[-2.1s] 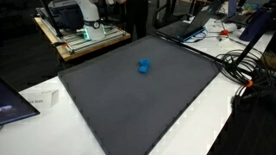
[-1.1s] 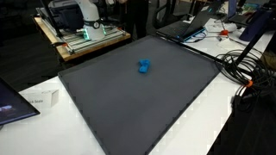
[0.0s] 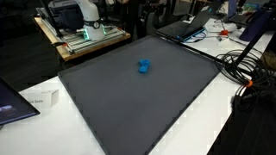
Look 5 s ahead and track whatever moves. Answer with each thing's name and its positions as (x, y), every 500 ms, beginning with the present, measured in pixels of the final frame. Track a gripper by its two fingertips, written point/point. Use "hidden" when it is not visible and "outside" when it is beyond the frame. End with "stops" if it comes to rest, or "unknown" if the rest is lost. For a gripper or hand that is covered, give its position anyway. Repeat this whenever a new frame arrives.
gripper: (144, 26)/(156, 24) (150, 32)/(161, 31) (153, 41)/(163, 40) (154, 48)/(163, 46) (155, 53)/(164, 49) (156, 59)/(164, 52) (155, 65)/(163, 57) (152, 68)/(161, 58) (152, 70)/(160, 60) (146, 66)/(154, 56) (143, 62)/(153, 52)

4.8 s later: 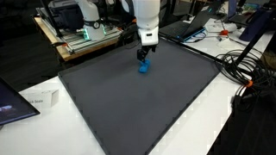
gripper: (143, 62)/(153, 52) (143, 62)/(153, 53) (145, 65)/(155, 55) (147, 69)/(157, 59) (145, 75)/(154, 64) (146, 79)/(154, 67) (141, 76)/(149, 64) (137, 71)/(144, 58) (133, 62)/(141, 51) (132, 58)/(142, 49) (132, 56)/(142, 50)

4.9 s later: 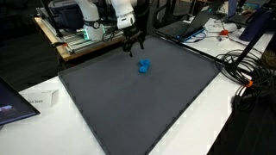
gripper: (132, 57)/(142, 50) (130, 56)/(141, 51) (135, 50)/(146, 47) (145, 35)/(156, 33) (147, 32)/(158, 31) (145, 36)/(157, 34) (139, 49)/(152, 47) (139, 54)/(152, 53) (137, 57)/(151, 57) (138, 60)/(152, 61) (139, 62)/(149, 63)

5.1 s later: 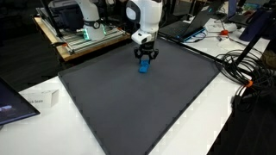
gripper: (140, 63)/(149, 64) (144, 63)/(147, 64) (146, 64)/(146, 64) (144, 64)/(147, 64) (140, 62)/(151, 62) (138, 58)/(151, 58) (139, 54)/(152, 53) (142, 52)/(154, 50) (150, 54)/(160, 51) (156, 57)/(164, 54) (159, 62)/(166, 58)

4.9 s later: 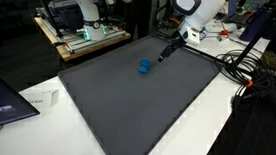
gripper: (159, 61)/(166, 57) (159, 65)/(165, 60) (160, 66)/(166, 61) (163, 66)/(168, 61) (165, 65)/(171, 59) (156, 58)/(163, 54) (149, 53)/(157, 49) (143, 51)/(152, 47) (138, 53)/(148, 47) (134, 55)/(145, 49) (137, 54)/(146, 47)

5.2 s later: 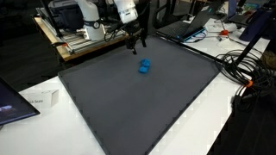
gripper: (136, 54)/(145, 47) (133, 57)/(141, 50) (133, 57)/(141, 51) (137, 58)/(141, 51) (145, 55)/(144, 48) (146, 55)/(144, 48) (150, 54)/(146, 47) (152, 59)/(145, 52) (150, 63)/(142, 56) (148, 67)/(140, 60) (148, 68)/(143, 64)

